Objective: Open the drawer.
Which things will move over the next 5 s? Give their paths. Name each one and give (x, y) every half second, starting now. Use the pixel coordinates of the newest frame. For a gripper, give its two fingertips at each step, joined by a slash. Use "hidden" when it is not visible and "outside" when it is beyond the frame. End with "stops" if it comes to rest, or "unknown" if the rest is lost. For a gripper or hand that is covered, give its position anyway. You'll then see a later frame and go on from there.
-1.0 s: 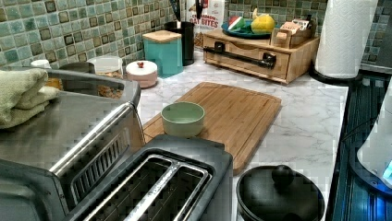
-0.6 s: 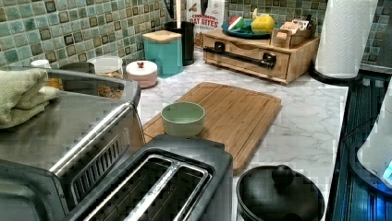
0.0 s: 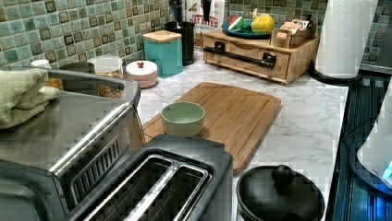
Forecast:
wooden drawer with black handle: (258, 53) (258, 53) (258, 53) (258, 53) (258, 53) (258, 53) (258, 53) (258, 53) (257, 53) (255, 54) (246, 58)
black robot gripper: (179, 26)/(206, 18) (205, 45)/(225, 36) (220, 46)/(238, 36) (223, 37)/(240, 28) (218, 38)/(236, 29) (219, 46)/(236, 37) (223, 56)/(241, 48) (224, 65)/(241, 57) (220, 73)/(238, 63) (216, 77)/(234, 67) (204, 82)/(222, 73)

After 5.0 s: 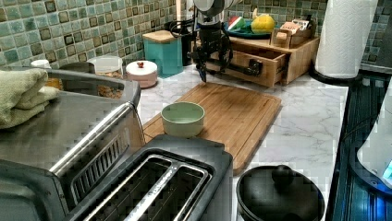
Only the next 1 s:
wooden drawer with black handle: (246, 58) (233, 64) (228, 67)
black robot gripper: (204, 82)/(222, 73) (185, 90)/(205, 79) (178, 92)/(202, 82)

